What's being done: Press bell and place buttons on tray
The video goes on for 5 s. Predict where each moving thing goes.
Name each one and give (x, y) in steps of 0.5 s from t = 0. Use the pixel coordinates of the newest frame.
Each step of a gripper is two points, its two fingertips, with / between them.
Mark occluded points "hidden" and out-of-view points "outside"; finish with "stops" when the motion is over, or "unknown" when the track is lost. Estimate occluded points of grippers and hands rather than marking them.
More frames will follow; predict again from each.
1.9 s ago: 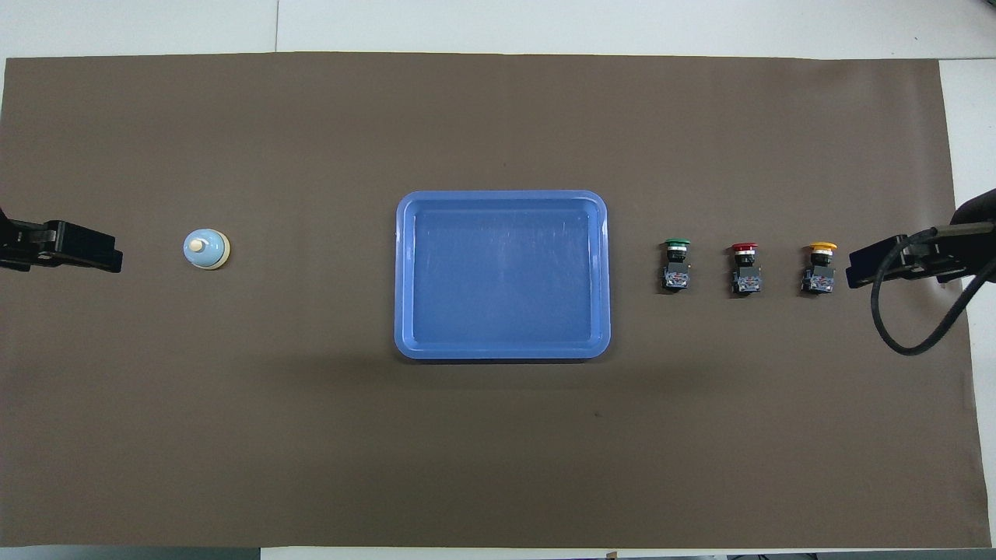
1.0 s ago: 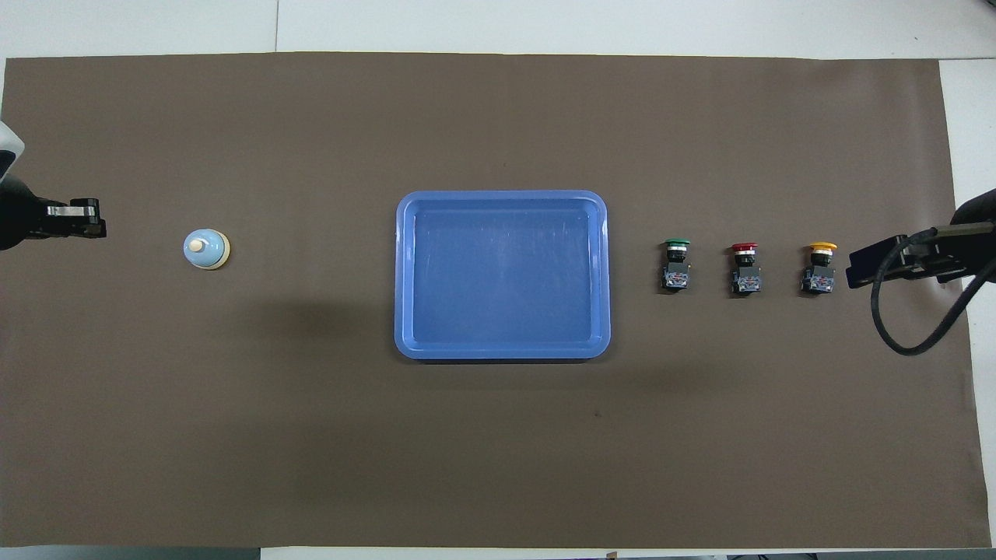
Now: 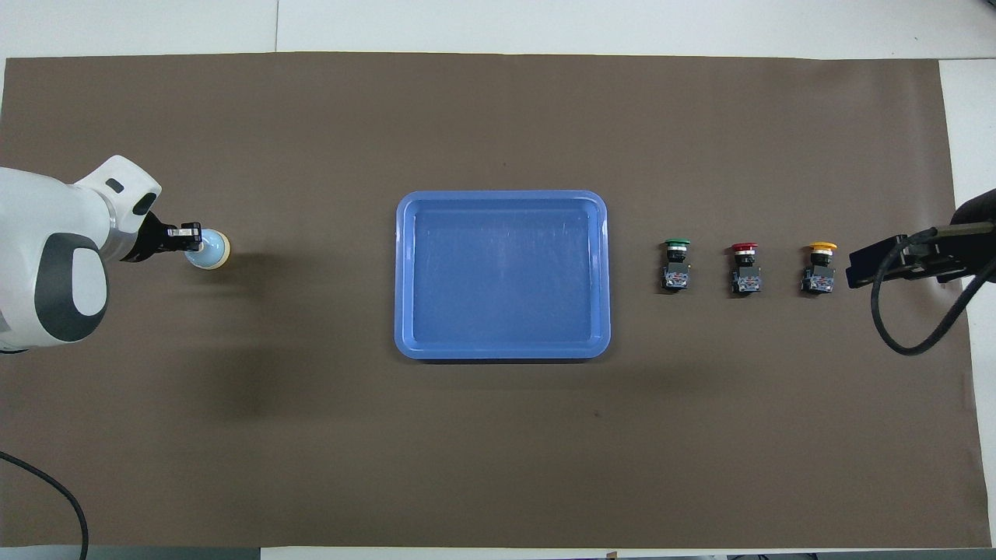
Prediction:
robot's left gripper: (190, 239)/(190, 239) (173, 229)/(170, 229) (94, 249)/(14, 258) (104, 278)/(19, 284) (113, 280)/(28, 283) stops
robot's right gripper: (938, 272)/(855, 277) (938, 272)/(855, 277) (938, 272)/(855, 277) (938, 275)/(855, 279) (943, 275)/(859, 279) (951, 258)/(875, 261) (914, 253)/(847, 256) (880, 253)/(819, 255) (858, 265)/(801, 266) (851, 271)/(795, 273) (848, 277)/(795, 279)

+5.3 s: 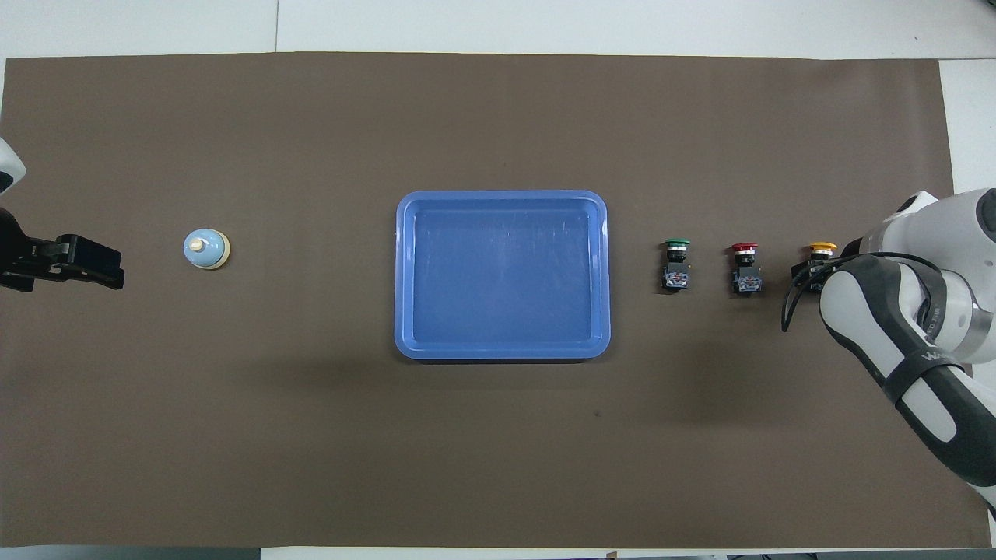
yellow push button: (819, 269) (791, 255) (640, 229) hidden hidden hidden (548, 272) (548, 272) (548, 272) (548, 272) hidden
red push button: (745, 269) (745, 269) hidden (745, 269) (745, 269) (745, 269) (745, 269) (745, 269) (744, 268) (711, 242) hidden
robot's right gripper: (841, 277)/(797, 278) (810, 264)/(787, 266) (662, 243)/(635, 241) (567, 268)/(543, 267) (579, 277)/(534, 274) (730, 239)/(670, 235) (781, 258)/(724, 253) (774, 269)/(721, 266) (756, 274)/(729, 274) (738, 249)/(713, 249) (587, 246)/(561, 243)

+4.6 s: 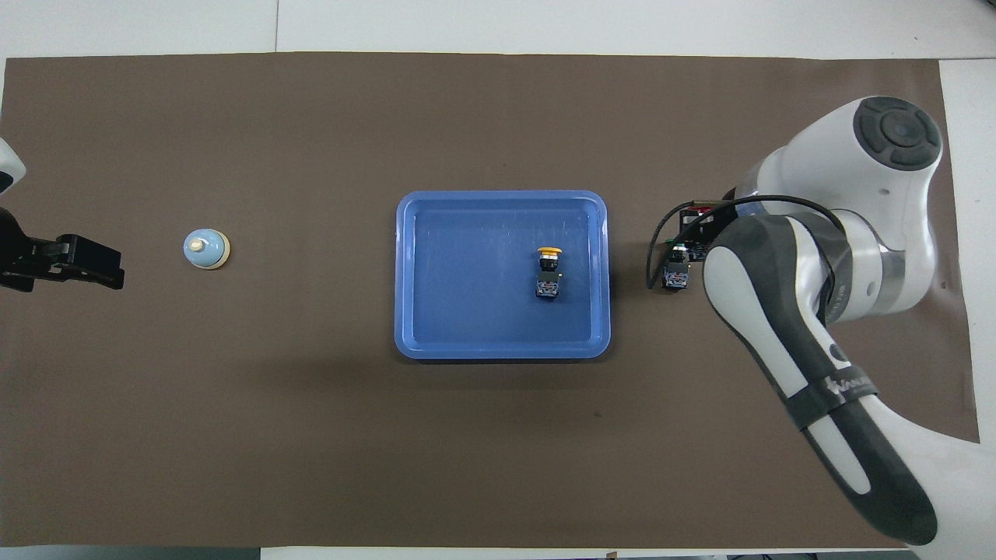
red push button: (702, 235) hidden hidden hidden (512, 269) (512, 269) (512, 269) (512, 269) (512, 269) hidden hidden
robot's right gripper: (715, 242)/(690, 241) (557, 248)/(531, 244) (514, 271)/(490, 268) (533, 272)/(488, 266) (633, 245)/(574, 239) (692, 267)/(636, 263) (713, 266)/(659, 264) (702, 274)/(659, 272) (689, 261)/(665, 260) (552, 243)/(526, 241) (484, 265)/(459, 265)

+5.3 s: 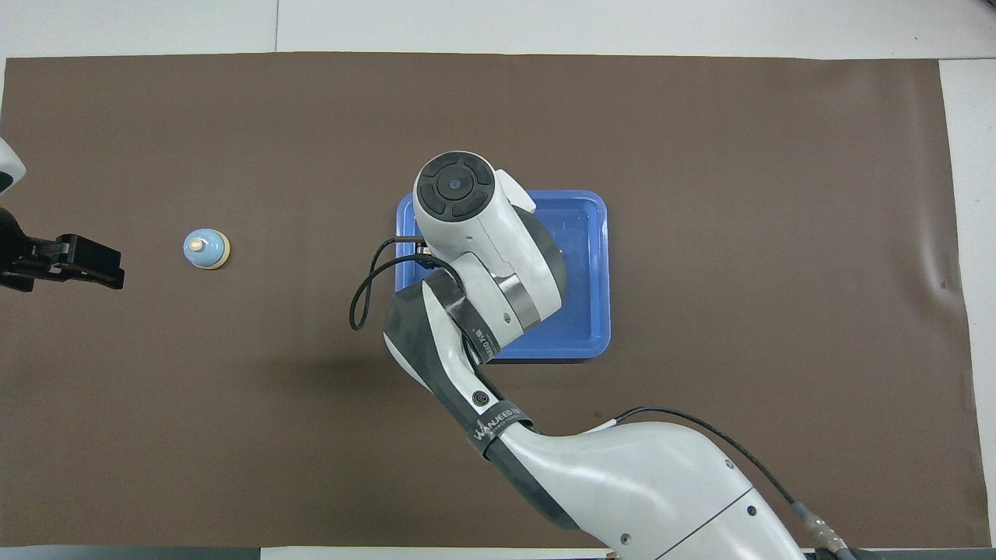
robot's left gripper: (113, 279)/(29, 282) (113, 279)/(29, 282) (113, 279)/(29, 282) (113, 279)/(29, 282) (118, 279)/(34, 281) (112, 250)/(88, 252) (152, 223)/(139, 224) (178, 215)/(177, 215) (188, 233)/(187, 233) (194, 242)/(192, 242) (195, 242)/(187, 243)
robot's right gripper: (491, 268)/(453, 266) (542, 241)/(482, 233) (776, 218)/(701, 210) (899, 254)/(823, 253) (937, 264)/(862, 261) (950, 263)/(871, 262) (917, 259)/(838, 264) (922, 259)/(842, 264) stops

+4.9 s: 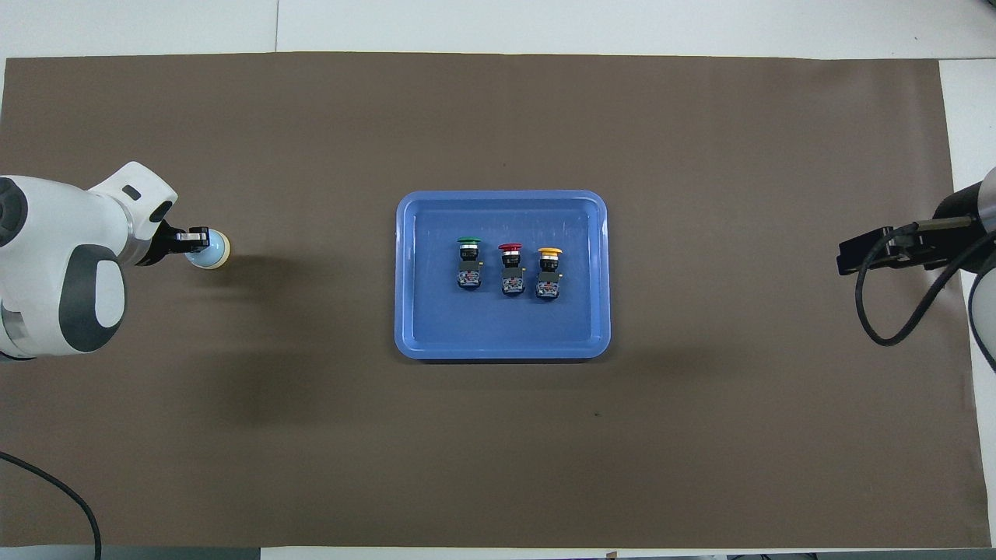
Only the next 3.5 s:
robot's left gripper: (196, 242)/(190, 243) (177, 225)/(131, 230) (135, 258)/(60, 266) (129, 246)/(51, 253) (134, 238)/(55, 244) (115, 223)/(33, 230) (110, 217)/(27, 224) (111, 217)/(27, 224)
robot's right gripper: (925, 260)/(845, 265) (925, 260)/(845, 265) (925, 260)/(845, 265) (925, 260)/(845, 265) (928, 260)/(848, 264) (991, 269)/(910, 263) outside/(918, 264) outside/(916, 252)

